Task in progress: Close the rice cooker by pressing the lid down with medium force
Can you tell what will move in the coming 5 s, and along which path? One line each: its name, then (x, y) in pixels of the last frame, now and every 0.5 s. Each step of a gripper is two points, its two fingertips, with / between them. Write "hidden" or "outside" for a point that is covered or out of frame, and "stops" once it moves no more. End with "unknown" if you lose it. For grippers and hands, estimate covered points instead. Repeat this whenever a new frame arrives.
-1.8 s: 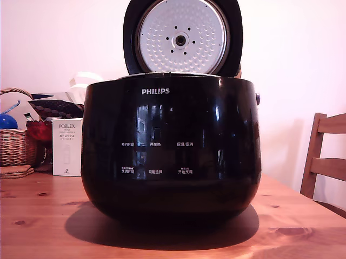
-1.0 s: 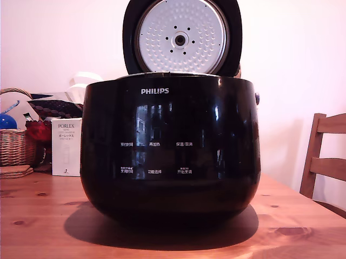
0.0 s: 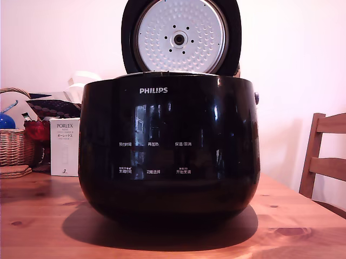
black rice cooker lid: (182, 36) (182, 36) (182, 36) (181, 35) (179, 35) (175, 35) stops

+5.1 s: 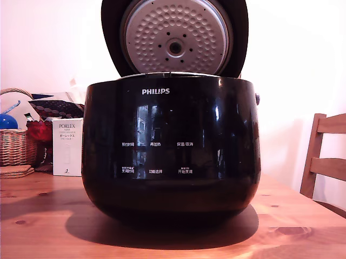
black rice cooker lid: (175, 36) (174, 37) (172, 40) (171, 41) (171, 48) (171, 55) (171, 58) (171, 58) (171, 59) (171, 62) (171, 62)
black robot gripper: outside outside outside (124, 11)/(129, 9) (123, 26)/(128, 24) (121, 44)/(127, 42) (124, 50)/(130, 48) (129, 50)/(135, 47) (133, 50)/(138, 47) (134, 53)/(139, 51) (134, 53)/(139, 51)

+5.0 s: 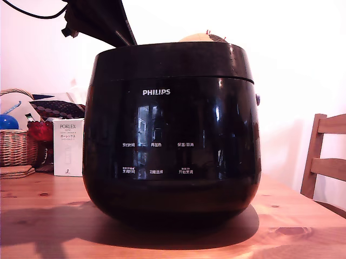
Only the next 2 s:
black robot gripper: (134, 53)/(139, 51) (142, 35)/(147, 32) (151, 17)/(155, 14) outside outside

